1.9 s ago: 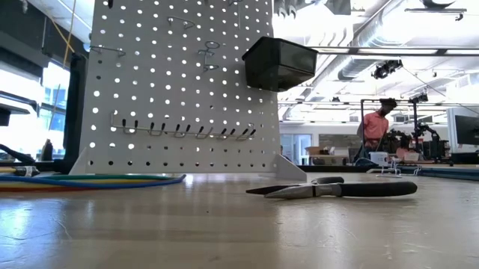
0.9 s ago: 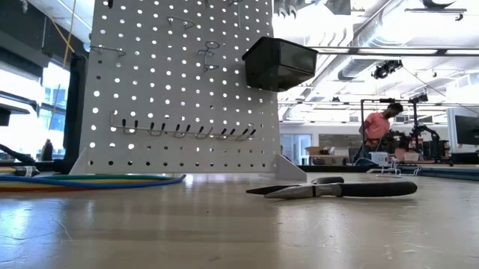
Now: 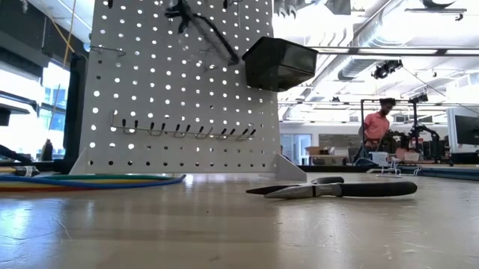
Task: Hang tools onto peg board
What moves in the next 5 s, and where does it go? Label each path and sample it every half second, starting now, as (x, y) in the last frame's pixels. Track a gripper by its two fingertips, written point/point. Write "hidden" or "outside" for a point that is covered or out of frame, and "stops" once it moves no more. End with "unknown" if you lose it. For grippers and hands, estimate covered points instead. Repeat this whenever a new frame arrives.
black-framed safety glasses: (201, 30) hidden hidden hidden hidden hidden hidden hidden hidden (228, 2) (227, 3)

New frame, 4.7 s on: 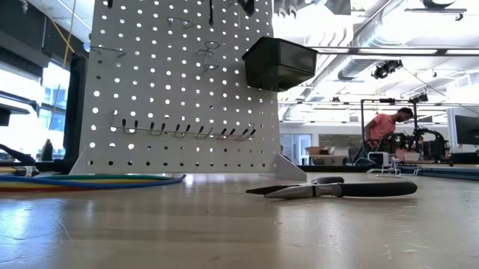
black-framed safety glasses: (228, 2) (227, 4) (220, 7) (207, 8) (204, 7) (204, 10) (204, 4) (208, 7) (213, 12) (217, 16) (215, 20)

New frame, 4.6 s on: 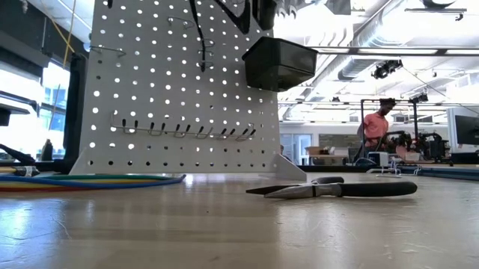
black-framed safety glasses: (217, 16) (214, 21) (212, 25) (216, 38) (220, 46) (220, 52) (217, 51) (217, 65) (220, 82) (226, 87) (227, 87)
grey pegboard with hooks and bin: (182, 84) (184, 84) (186, 84) (190, 85) (197, 85) stops
robot's right gripper: outside outside outside outside (211, 10)/(212, 15) (213, 11)/(216, 23) outside/(217, 20) (217, 14)/(221, 34) (217, 23)/(222, 44) (231, 46)/(239, 65) outside/(266, 20)

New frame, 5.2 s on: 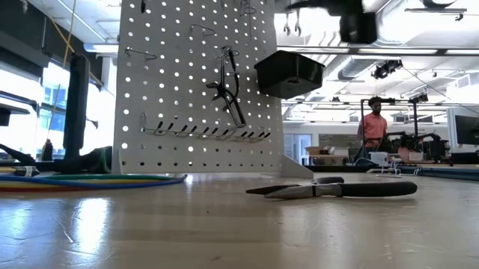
robot's right gripper: outside/(288, 8) (445, 6)/(445, 7) outside outside outside outside outside/(476, 173) outside outside outside (406, 58)/(406, 58)

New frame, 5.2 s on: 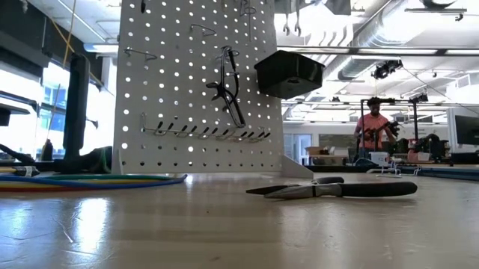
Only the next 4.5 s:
robot's right gripper: (395, 1)/(395, 1) outside outside outside outside outside outside outside outside outside

